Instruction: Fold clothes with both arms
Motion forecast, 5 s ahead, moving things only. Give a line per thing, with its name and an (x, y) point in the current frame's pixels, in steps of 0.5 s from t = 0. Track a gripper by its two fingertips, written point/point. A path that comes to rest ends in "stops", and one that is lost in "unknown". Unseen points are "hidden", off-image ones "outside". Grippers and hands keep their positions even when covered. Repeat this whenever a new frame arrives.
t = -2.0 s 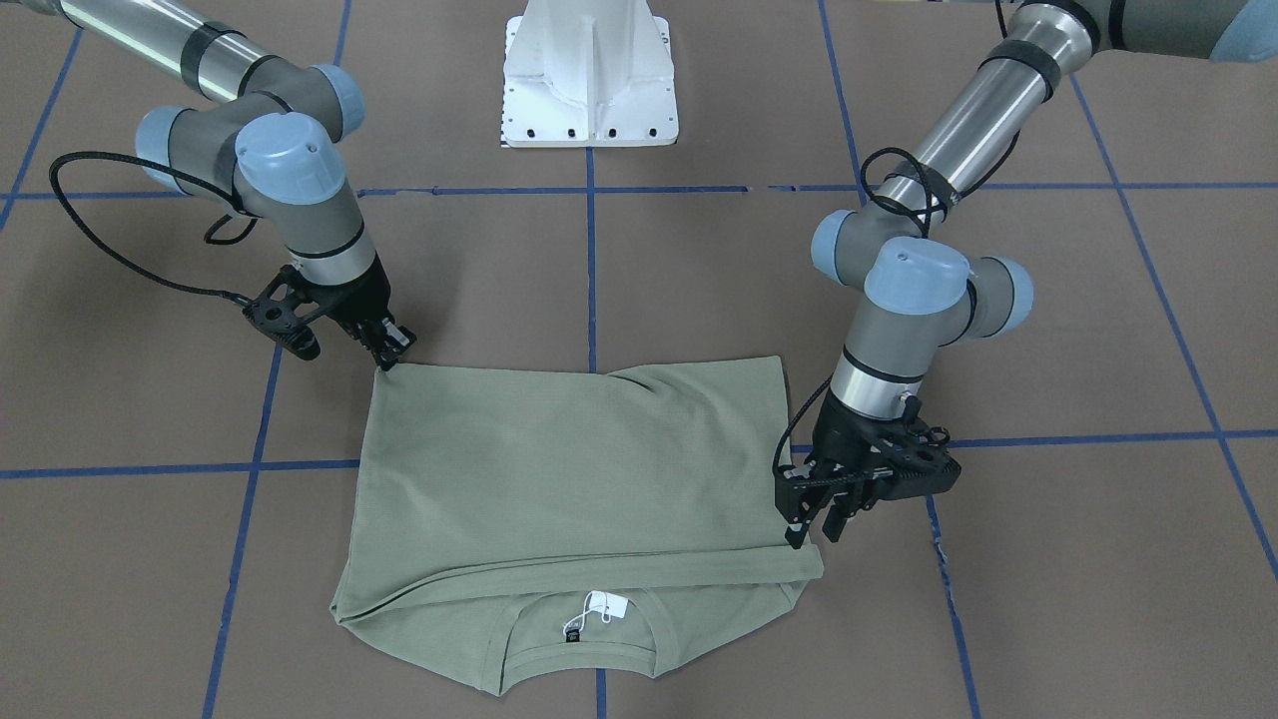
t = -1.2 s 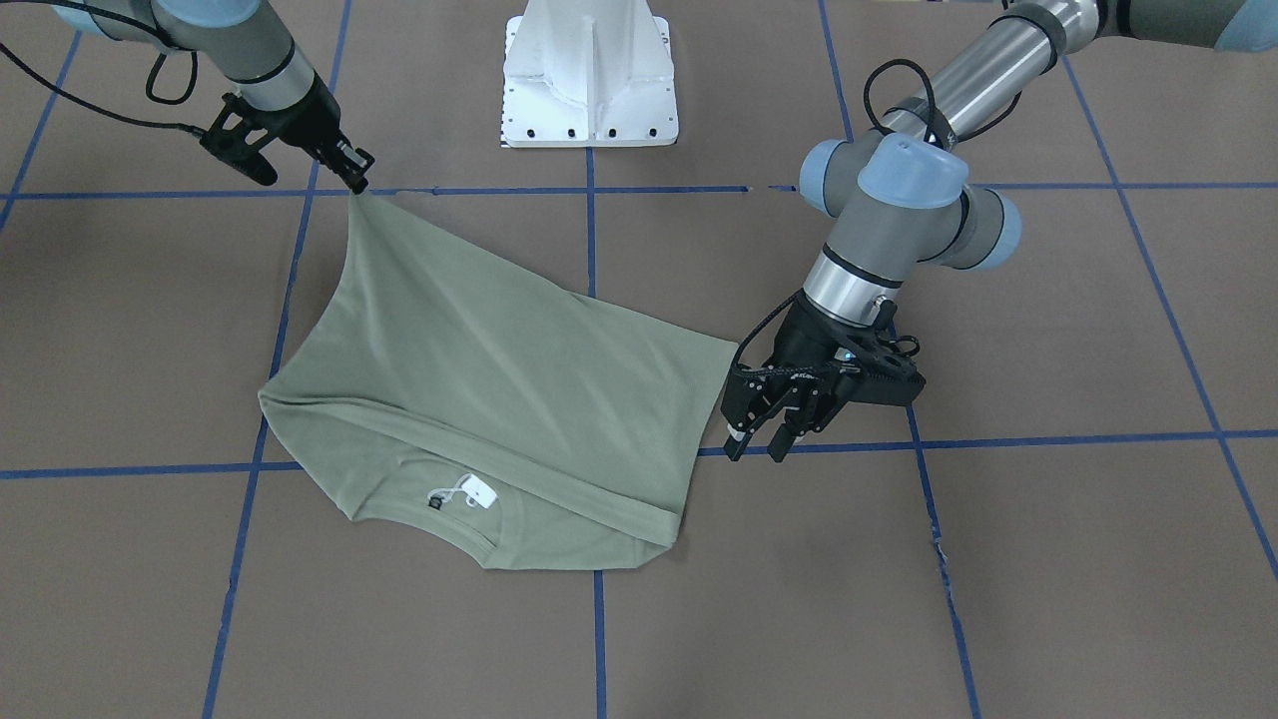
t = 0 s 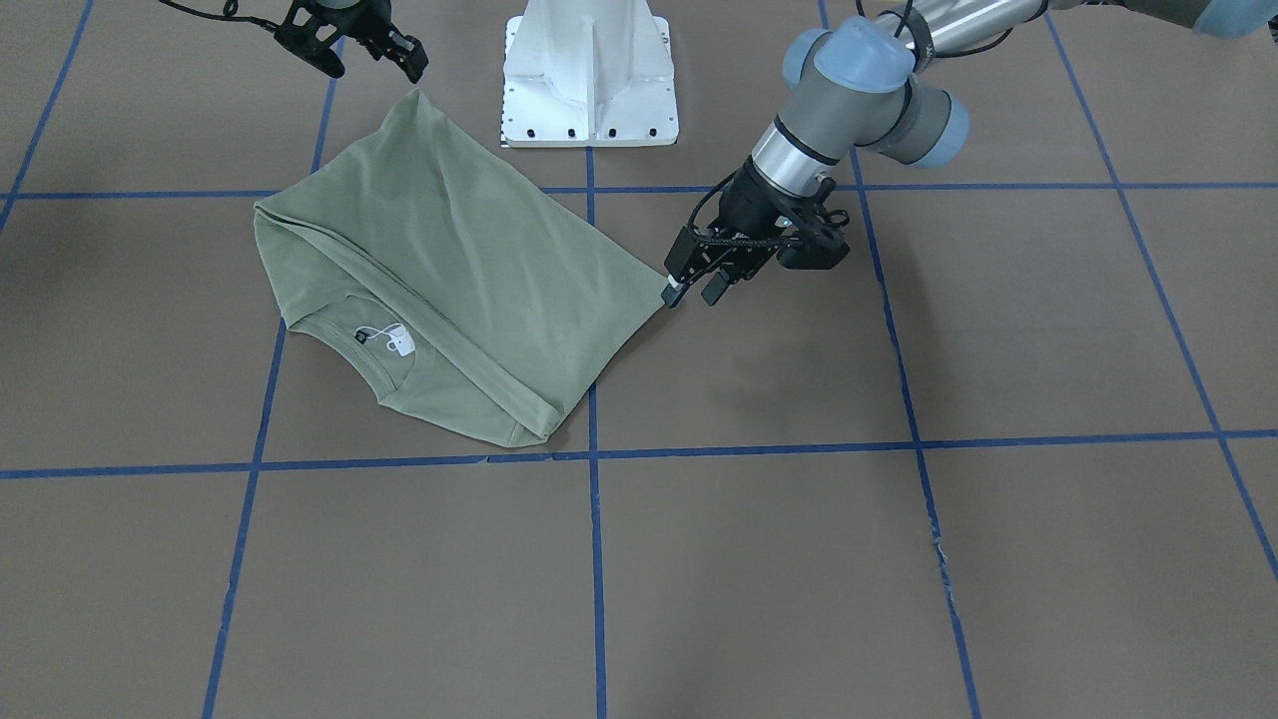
green T-shirt: (443, 284) (443, 284) (443, 284) (443, 284) (443, 284) (473, 315) (520, 362) (566, 410) (577, 421) stops
robot's left gripper: (703, 306)/(666, 307) (687, 269)/(649, 275) (684, 278)/(651, 284) (679, 281)/(652, 286) (671, 288)/(651, 292) (698, 343)/(697, 343) (723, 507)/(722, 508) (729, 586)/(726, 587) (752, 469)/(717, 470) (770, 418)/(734, 417) (776, 416)/(740, 416)
robot's right gripper: (416, 80)/(384, 60) (398, 155)/(357, 122) (388, 172)/(349, 138) (387, 174)/(348, 140) (384, 180)/(345, 145) (385, 180)/(347, 145) (379, 189)/(342, 153) (406, 204)/(370, 172) (473, 253)/(423, 227) (501, 270)/(435, 262) (503, 259)/(461, 262)

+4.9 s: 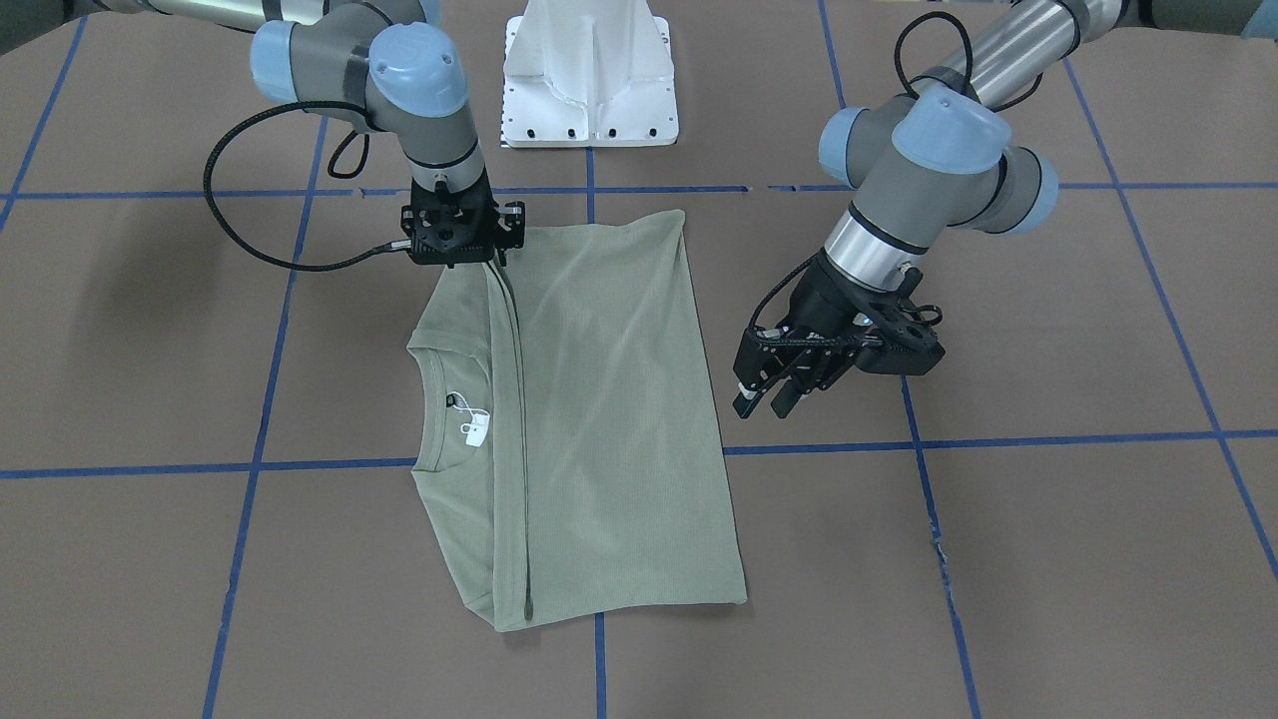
robot's right gripper: (503, 261)/(455, 264) (503, 253)/(469, 258) (500, 256)/(470, 263) (500, 261)/(473, 269) (489, 266)/(488, 266) (458, 259)/(457, 260) (438, 242)/(437, 242) (457, 238)/(424, 241) (481, 238)/(422, 221) (478, 254)/(435, 222) (489, 245)/(446, 214)

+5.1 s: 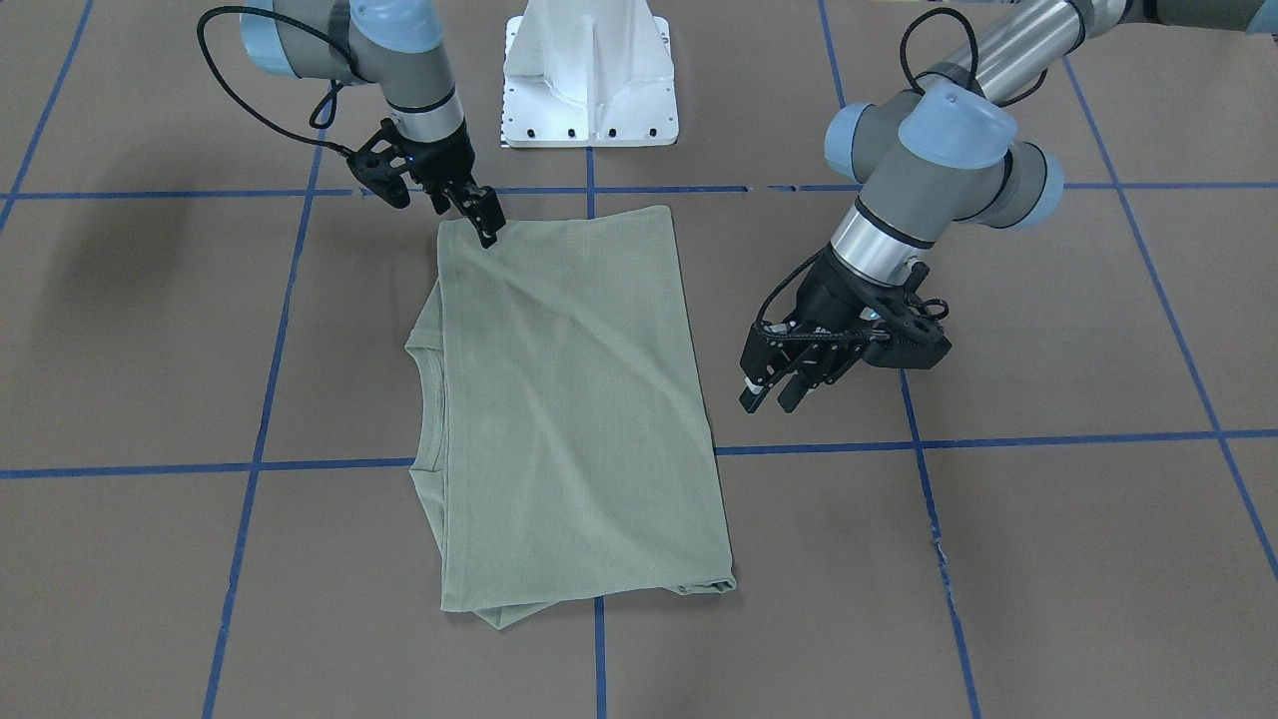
robot's left gripper: (781, 410)/(746, 410) (780, 410)/(744, 410) (780, 410)/(744, 409) (780, 410)/(744, 409) (780, 410)/(744, 409) (782, 405)/(746, 405) (733, 330)/(703, 332) (678, 250)/(653, 255) (673, 227)/(646, 234) (671, 214)/(643, 222) (665, 212)/(644, 217)
robot's right gripper: (489, 245)/(446, 214) (488, 253)/(445, 222) (490, 265)/(449, 233) (485, 265)/(454, 242) (481, 259)/(468, 250) (478, 253)/(474, 250) (475, 241)/(471, 239) (474, 232)/(470, 230) stops

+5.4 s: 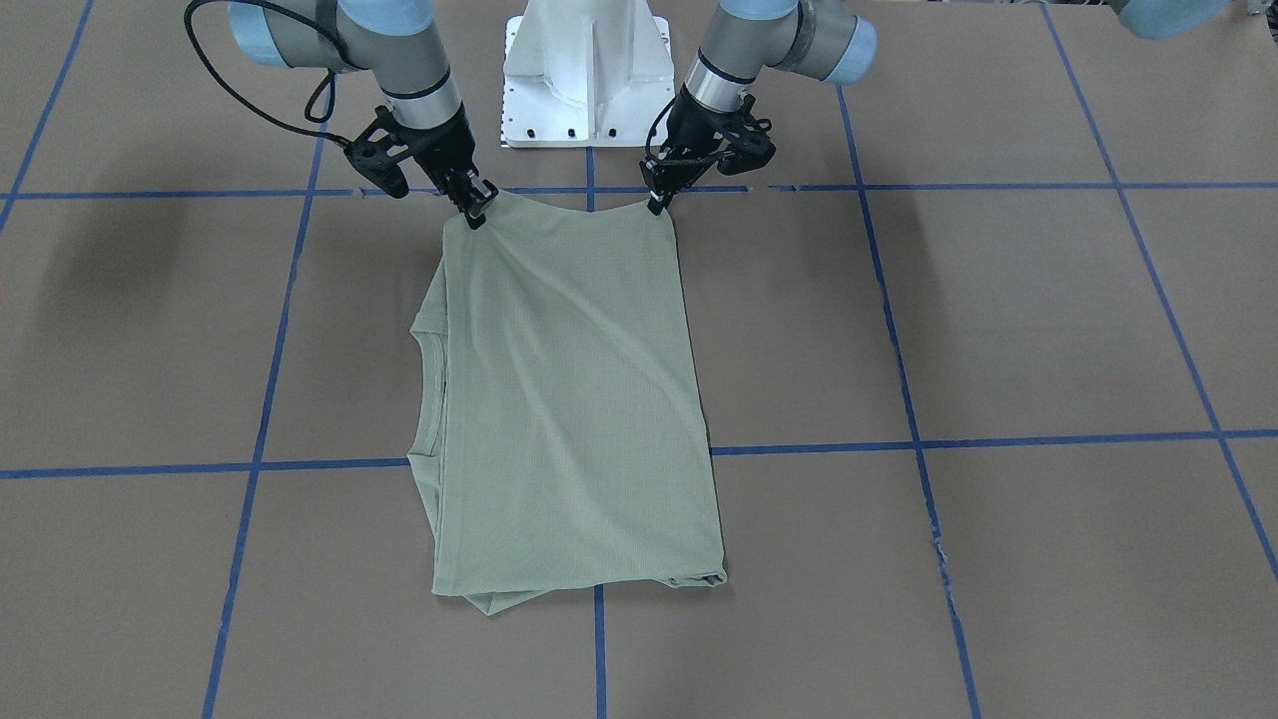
green T-shirt: (565, 405) (559, 358) (555, 332) (555, 366) (559, 389) (567, 402) (574, 416) stops
robot's left gripper: (653, 213)/(651, 214) (644, 176)/(642, 176) (629, 114)/(628, 114) (643, 222)/(641, 223) (680, 351)/(677, 351) (691, 415)/(689, 416) (729, 494)/(726, 496) (782, 519)/(748, 526) (896, 488)/(859, 486) (1125, 449)/(1081, 437) outside/(1271, 372)
robot's right gripper: (478, 226)/(475, 223) (482, 196)/(479, 193) (466, 158)/(463, 155) (463, 250)/(461, 247) (473, 354)/(470, 351) (473, 420)/(469, 416) (457, 503)/(433, 479) (358, 550)/(296, 514) (242, 523)/(179, 492) (26, 488)/outside outside

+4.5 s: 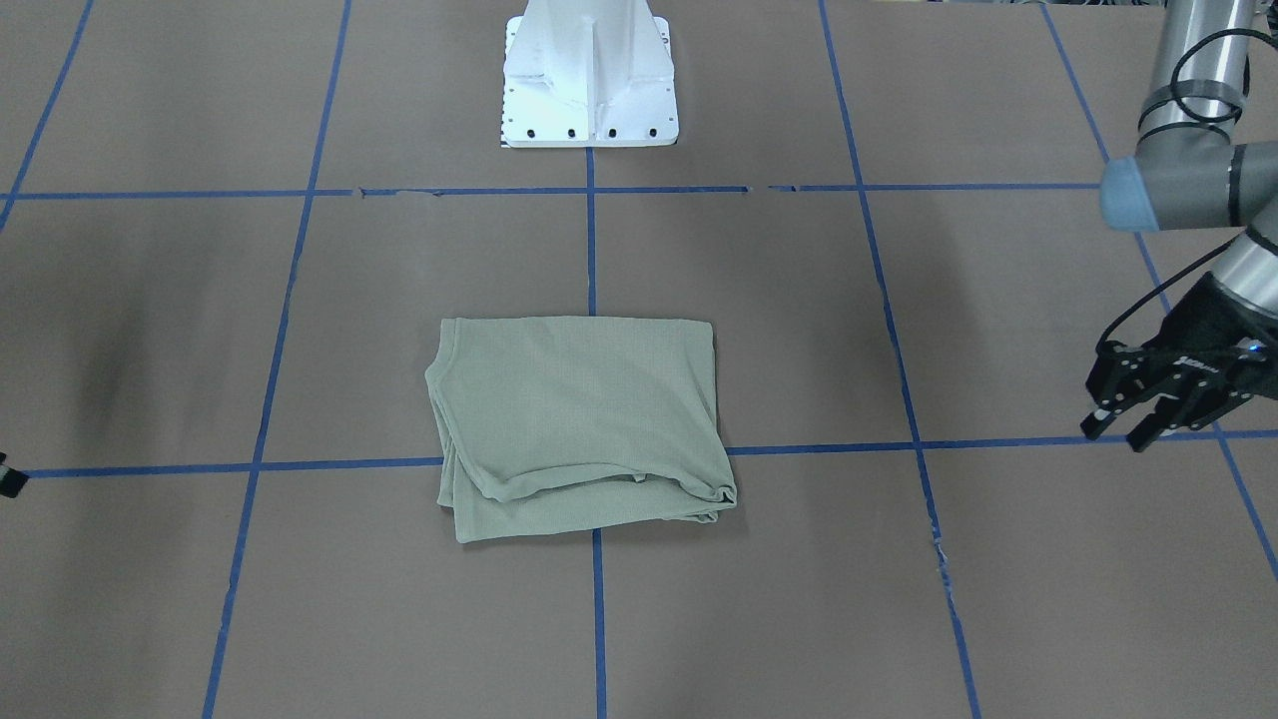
robot's left gripper: (1121, 450)/(1078, 438) outside/(1269, 373) outside outside outside outside outside outside outside outside outside
robot's right gripper: (29, 488)/outside outside outside outside stops

